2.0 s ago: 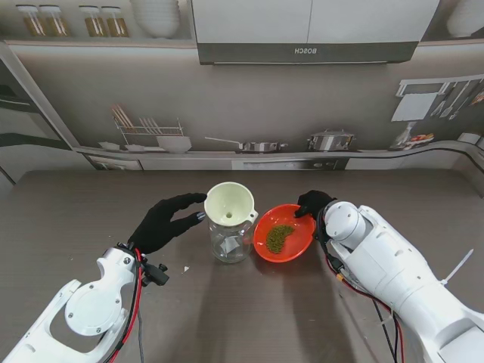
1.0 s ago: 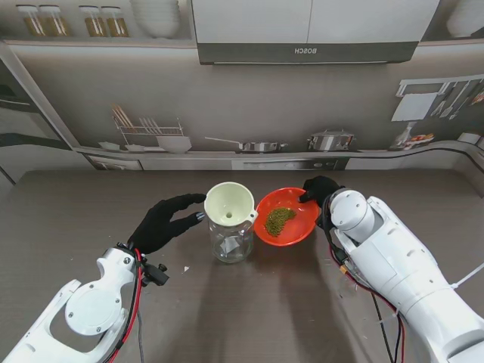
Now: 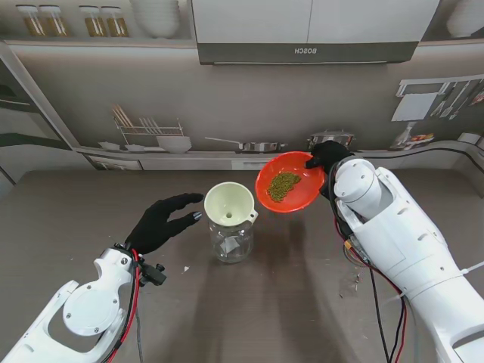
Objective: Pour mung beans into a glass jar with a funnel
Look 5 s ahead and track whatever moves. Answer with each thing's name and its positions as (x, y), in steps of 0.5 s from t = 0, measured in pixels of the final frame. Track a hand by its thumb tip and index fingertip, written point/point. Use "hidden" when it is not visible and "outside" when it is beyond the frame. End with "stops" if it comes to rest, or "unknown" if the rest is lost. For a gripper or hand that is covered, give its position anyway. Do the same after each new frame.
red plastic bowl: (290, 181) (279, 169) (271, 165) (265, 163) (262, 163) (256, 164) (252, 166) (247, 166) (244, 169) (242, 171) (239, 172)
green mung beans: (282, 186) (272, 172) (261, 177) (258, 175) (253, 176) (250, 180) (247, 183) (242, 190) (240, 199) (231, 239) (230, 245)
right hand: (306, 165)/(312, 155) (296, 151)/(302, 141) (287, 145)/(293, 135) (281, 142)/(286, 132) (275, 142)/(279, 131) (267, 141)/(270, 129) (261, 141)/(263, 129) (255, 142)/(256, 128) (250, 144)/(248, 129) (248, 146)/(244, 130) (245, 147)/(240, 132)

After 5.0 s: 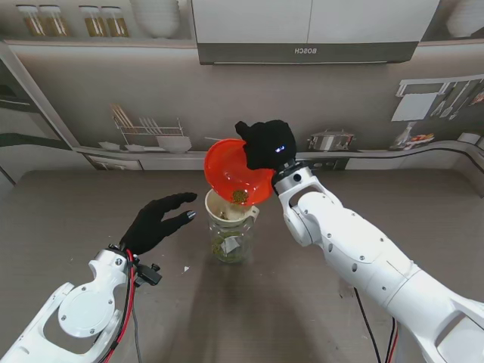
red plastic bowl: (239, 172) (236, 175) (235, 176) (235, 178) (235, 180) (236, 180) (240, 173) (249, 166) (263, 165) (278, 174) (284, 194)
right hand: (245, 147)/(240, 132) (243, 151)/(235, 135) (241, 153)/(232, 137) (240, 154)/(230, 139) (240, 155)/(229, 139) (240, 154)/(228, 139) (243, 148)/(232, 134) (253, 140)/(243, 125) (268, 138)/(259, 123) (284, 149)/(276, 133) (289, 169)/(281, 154)

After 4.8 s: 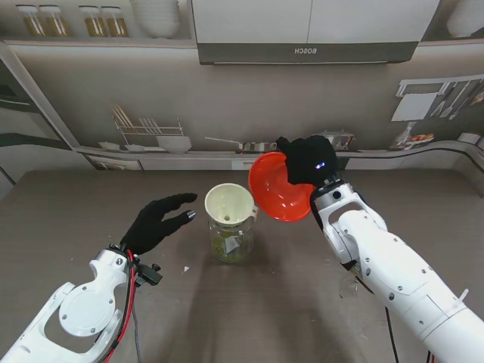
red plastic bowl: (282, 187) (286, 206) (288, 218) (288, 225) (286, 228) (282, 233) (281, 237) (284, 239) (288, 242) stops
right hand: (287, 162)/(280, 146) (290, 181)/(283, 166) (293, 195)/(285, 179) (293, 203)/(286, 186) (292, 208)/(286, 189) (290, 214)/(284, 194) (290, 217)/(284, 197) (293, 220)/(287, 202) (296, 224)/(289, 207) (298, 227)/(291, 209) (297, 227)/(291, 210)

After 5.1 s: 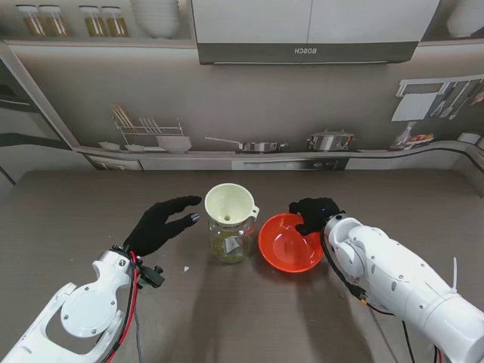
pale green funnel: (230, 206) (230, 206) (230, 206) (230, 206) (230, 206) (230, 206) (230, 206) (230, 204) (233, 197) (240, 196) (250, 200)
right hand: (296, 228)/(291, 210) (296, 227)/(293, 211) (276, 211)/(277, 196) (257, 196)/(261, 180) (240, 186)/(247, 171) (234, 197)/(239, 180) (235, 200)/(234, 183) (236, 197)/(231, 180) (238, 186)/(234, 170) (245, 182)/(242, 167) (255, 182)/(254, 169)

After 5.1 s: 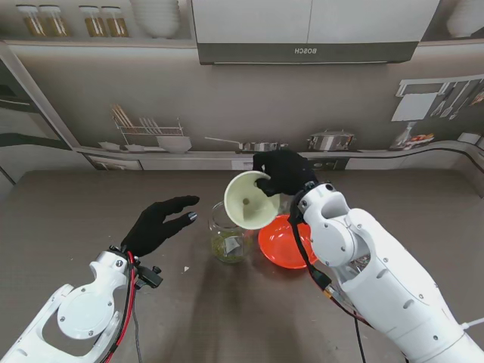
pale green funnel: (252, 200) (259, 241) (256, 269) (253, 279) (249, 283) (249, 286) stops
right hand: (257, 182)/(256, 169) (262, 220)/(260, 208) (256, 247)/(253, 237) (252, 258)/(247, 247) (247, 263)/(241, 253) (248, 267)/(242, 258) (249, 271)/(243, 262) (251, 272)/(242, 262) (253, 272)/(244, 256) (258, 274)/(249, 253) (257, 273)/(249, 249)

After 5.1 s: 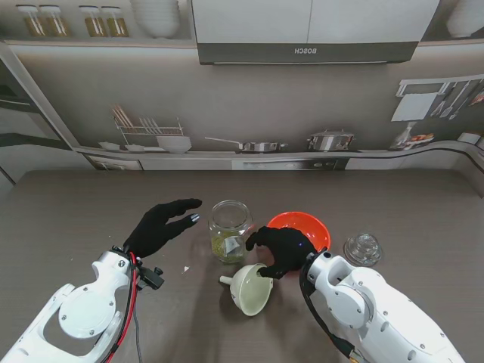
left hand: (199, 216)/(202, 202) (200, 217)/(203, 202) (203, 218)/(206, 203) (207, 220)/(211, 206) (210, 222)/(214, 209) (212, 223)/(216, 210) (212, 224)/(216, 212) (212, 224)/(216, 213) stops
right hand: (257, 272)/(249, 249) (282, 258)/(279, 232) (327, 243)/(330, 219) (350, 249)/(350, 223) (361, 253)/(360, 226) (363, 259)/(360, 231) (360, 258)/(357, 233) (357, 258)/(353, 235) (354, 257)/(352, 236) (351, 259)/(351, 238) (350, 260)/(350, 239)

